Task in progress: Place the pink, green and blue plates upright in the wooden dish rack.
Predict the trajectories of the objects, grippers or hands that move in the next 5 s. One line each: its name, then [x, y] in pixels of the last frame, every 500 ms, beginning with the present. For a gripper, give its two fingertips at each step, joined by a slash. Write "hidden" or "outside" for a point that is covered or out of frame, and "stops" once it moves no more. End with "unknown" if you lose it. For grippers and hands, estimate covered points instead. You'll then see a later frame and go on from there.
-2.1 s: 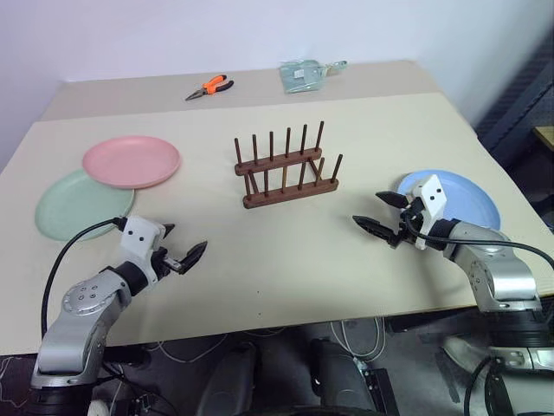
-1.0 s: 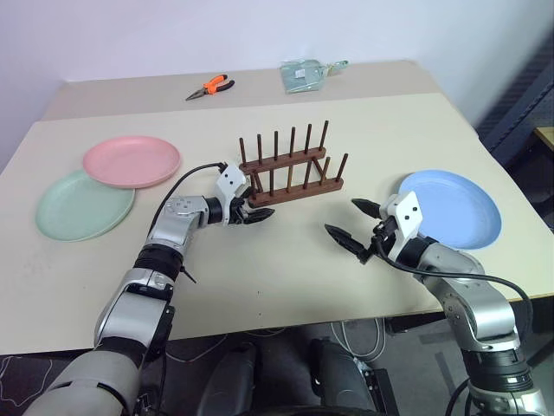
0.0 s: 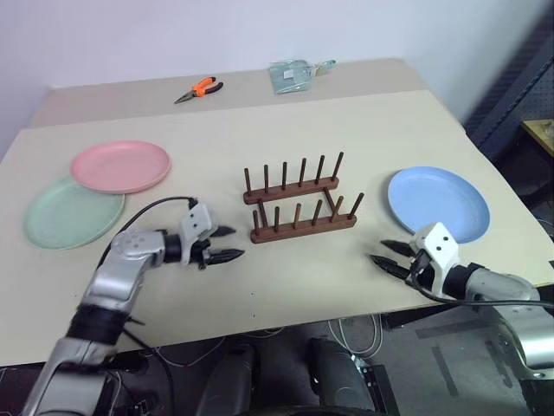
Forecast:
wooden dish rack: [300, 202] [315, 194] [304, 172] [312, 172] [312, 172] [312, 172] [312, 172] [311, 171] [308, 171] stops
pink plate: [120, 166] [140, 161] [130, 166] [137, 160] [138, 153] [158, 107] [231, 98] [305, 84] [366, 62] [365, 101] [363, 130]
green plate: [74, 211] [94, 201] [83, 207] [90, 200] [90, 200] [90, 200] [90, 200] [89, 201] [84, 203] stops
blue plate: [438, 205] [451, 212] [443, 210] [453, 213] [453, 213] [453, 213] [453, 213] [452, 213] [448, 210] stops
left gripper: [236, 231]/[245, 251] [279, 228]/[285, 236] [256, 205]/[265, 211] [100, 155]/[125, 136] [112, 173]/[117, 159] [126, 137]/[132, 131] [197, 123]/[207, 114] [240, 113]/[260, 108] [202, 130]/[241, 148] [262, 185]/[287, 215] [258, 191]/[284, 219]
right gripper: [368, 255]/[380, 241] [346, 231]/[355, 225] [332, 211]/[338, 203] [291, 235]/[308, 200] [289, 234]/[307, 198] [300, 214]/[322, 176] [302, 171]/[315, 158] [314, 132]/[321, 136] [354, 116]/[367, 111] [356, 139]/[368, 136] [358, 148]/[375, 140]

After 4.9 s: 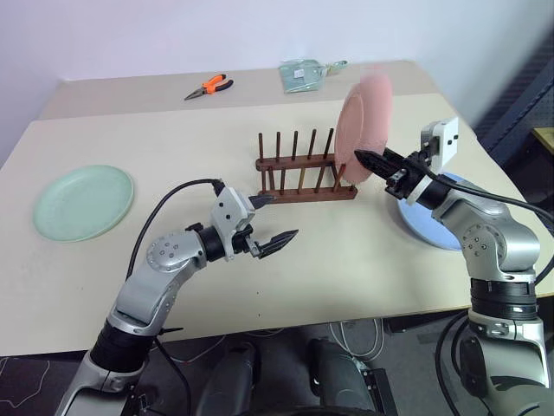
pink plate: [364, 128] [361, 137] [365, 139] [365, 140] [358, 138] stops
green plate: [84, 203] [82, 204] [91, 197] [109, 182] [247, 100] [279, 94] [302, 61] [310, 71] [312, 106] [315, 129] [316, 139]
left gripper: [275, 198]/[299, 230] [189, 166]/[227, 176] [80, 219]/[97, 205] [77, 219]/[83, 209] [194, 126]/[200, 120] [228, 108]/[235, 103] [143, 116]/[175, 118] [220, 180]/[244, 196] [250, 199]/[271, 218] [254, 203]/[275, 223] [260, 204]/[280, 224]
right gripper: [354, 152]/[367, 148] [374, 136]/[407, 105] [286, 201]/[304, 151] [267, 217]/[280, 165] [282, 150]/[281, 179] [285, 145]/[289, 161] [294, 120]/[305, 117] [301, 108]/[314, 105] [307, 115]/[326, 105] [316, 115]/[347, 91] [356, 141]/[389, 113]

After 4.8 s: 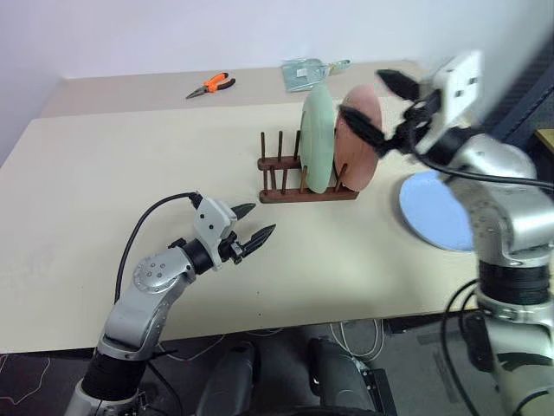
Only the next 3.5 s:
blue plate: [448, 210] [448, 210] [417, 168] [331, 67] [282, 72] [270, 126] [274, 141] [275, 141]
left gripper: [256, 205]/[276, 224] [267, 202]/[285, 223] [251, 195]/[271, 215] [205, 182]/[229, 196] [196, 184]/[221, 198] [208, 191]/[231, 206] [206, 194]/[230, 208] [200, 198]/[223, 211]
right gripper: [339, 106]/[377, 71] [382, 194]/[408, 175] [386, 175]/[397, 170] [337, 50]/[347, 49] [287, 37]/[297, 37] [261, 69]/[270, 68] [324, 76]/[351, 65] [405, 138]/[446, 119]

